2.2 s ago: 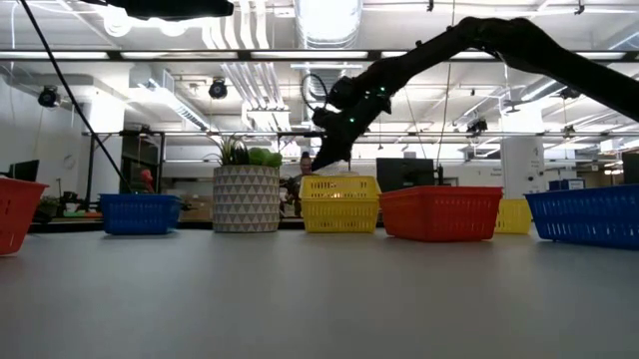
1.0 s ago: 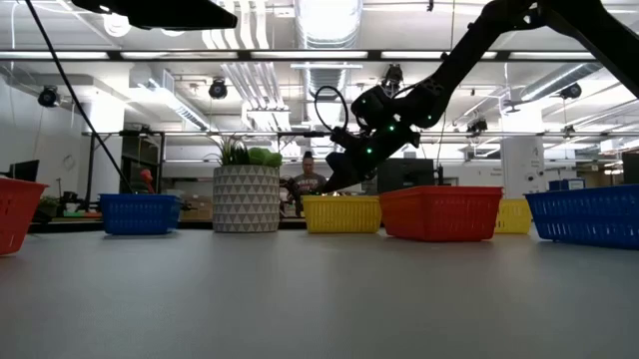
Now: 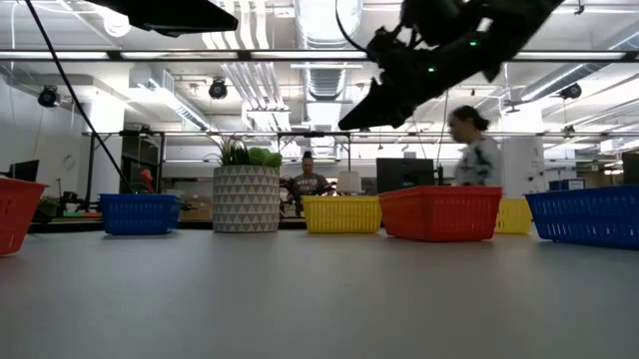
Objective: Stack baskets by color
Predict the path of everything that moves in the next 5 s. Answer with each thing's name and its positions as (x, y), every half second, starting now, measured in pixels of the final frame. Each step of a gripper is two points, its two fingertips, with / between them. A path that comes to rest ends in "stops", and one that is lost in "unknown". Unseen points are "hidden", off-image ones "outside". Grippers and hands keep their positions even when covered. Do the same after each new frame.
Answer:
yellow plastic basket: (496, 215) (496, 215) (496, 215) (496, 215) (496, 215) (496, 215) (496, 215) (496, 215) (496, 215) (492, 204) (472, 157)
robot's left gripper: (230, 22)/(228, 21) (231, 25)/(229, 23) (236, 75)/(235, 72) (235, 79)/(234, 75) (240, 84)/(240, 81) (242, 81)/(241, 79) (255, 54)/(254, 54) (254, 58)/(253, 58) (254, 58)/(253, 58) (259, 45)/(257, 45) outside
robot's right gripper: (338, 126)/(338, 126) (347, 101)/(347, 101) (386, 118)/(386, 118) (425, 140)/(425, 140) (413, 141)/(415, 141) (410, 134)/(415, 138) (455, 148)/(461, 149) (473, 184)/(477, 184) (472, 214)/(474, 213) (477, 204)/(477, 204) (472, 137)/(472, 137)

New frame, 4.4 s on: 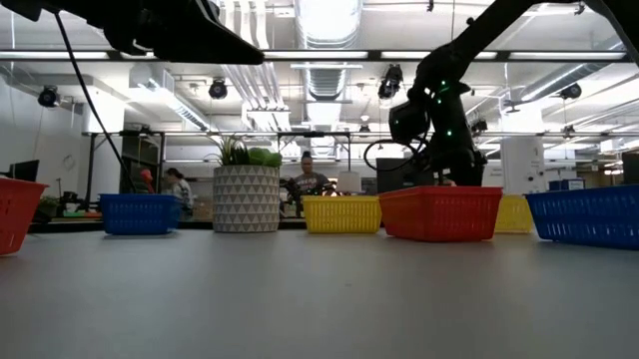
yellow plastic basket: (496, 213) (476, 166) (446, 132) (381, 148) (349, 159) (341, 172) (339, 183) (338, 187) (340, 195) (344, 207) (344, 209)
robot's left gripper: (255, 54)/(254, 54) outside outside outside outside outside outside outside outside outside outside
robot's right gripper: (473, 211)/(473, 211) (481, 147)/(481, 147) (439, 124)/(439, 124) (373, 143)/(373, 143) (342, 157)/(342, 157) (328, 166)/(328, 166) (330, 176)/(330, 174) (311, 149)/(312, 148) (291, 171)/(291, 171) (288, 164)/(288, 164) (286, 141)/(286, 141)

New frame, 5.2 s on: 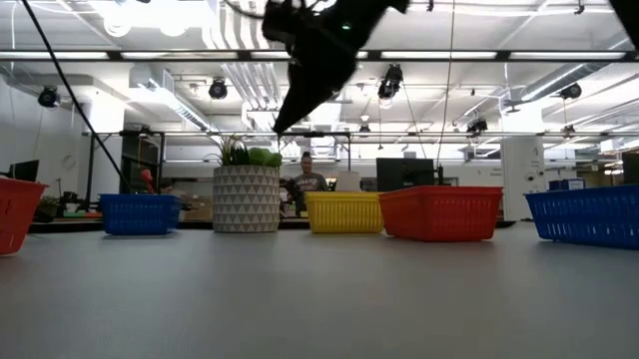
red plastic basket: (8, 215) (8, 215) (8, 215) (8, 215) (8, 215) (6, 214) (3, 211) (5, 210) (10, 216) (32, 200) (166, 104)
robot's left gripper: outside (237, 21)/(239, 16) (258, 5)/outside (152, 81)/(155, 77) outside outside outside outside outside outside (185, 60)/(185, 60)
robot's right gripper: (276, 134)/(276, 134) (300, 102)/(300, 102) (357, 65)/(357, 65) (369, 94)/(369, 94) (375, 107)/(375, 107) (376, 110)/(376, 110) stops

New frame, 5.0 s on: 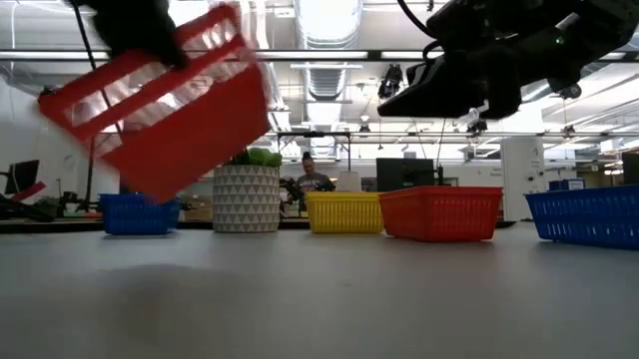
red plastic basket: (166, 104) (278, 30) (286, 42) (292, 59) (299, 75) (306, 92) (311, 102) (317, 112) (328, 119) (377, 119) (421, 143)
robot's left gripper: (185, 60)/(185, 60) outside outside (266, 30)/(266, 30) (283, 57)/(283, 57) (281, 53)/(281, 53) (287, 54)/(278, 48) outside outside outside outside
robot's right gripper: (378, 111)/(378, 110) (384, 36)/(369, 46) outside/(360, 15) outside outside/(335, 6) (354, 12)/(329, 40) (343, 21)/(342, 21) (362, 59)/(362, 59) (341, 91)/(341, 91) (379, 107)/(379, 107) (427, 137)/(427, 137)

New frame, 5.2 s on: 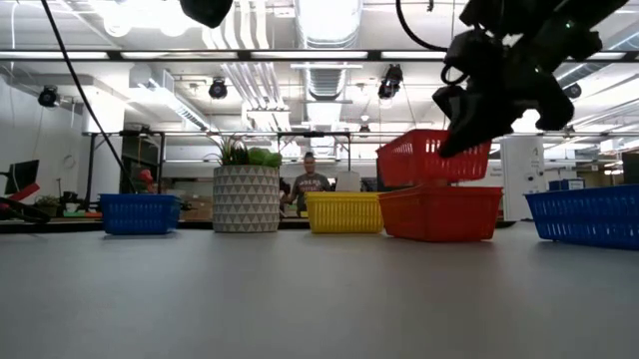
red plastic basket: (434, 159) (435, 166) (436, 174) (438, 189) (439, 207) stops
robot's left gripper: outside outside outside outside outside (247, 12)/outside (249, 10)/outside stops
robot's right gripper: (437, 153)/(437, 153) (437, 165)/(437, 165) (440, 167)/(440, 167) (445, 174)/(440, 173) (428, 133)/(421, 137) (405, 104)/(402, 107) (401, 119)/(401, 119) (432, 75)/(432, 75) (588, 100)/(588, 100) outside outside

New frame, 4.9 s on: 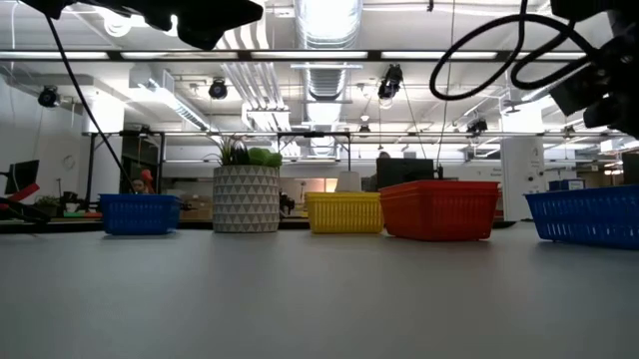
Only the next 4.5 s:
blue plastic basket: (601, 216) (601, 216) (566, 205) (429, 211) (353, 217) stops
robot's left gripper: (253, 10)/outside (253, 11)/outside (253, 8)/outside outside (257, 13)/outside (276, 23)/(271, 2) (317, 50)/(317, 32) (381, 111)/(391, 100) (380, 148)/(392, 142) (384, 184)/(397, 178)
robot's right gripper: outside outside (631, 196)/(631, 196) (432, 213)/(432, 213) (358, 216)/(347, 214) (395, 165)/(385, 165) (415, 75)/(415, 75) (450, 48)/(450, 48) (474, 38)/(474, 38) (473, 41)/(473, 41)

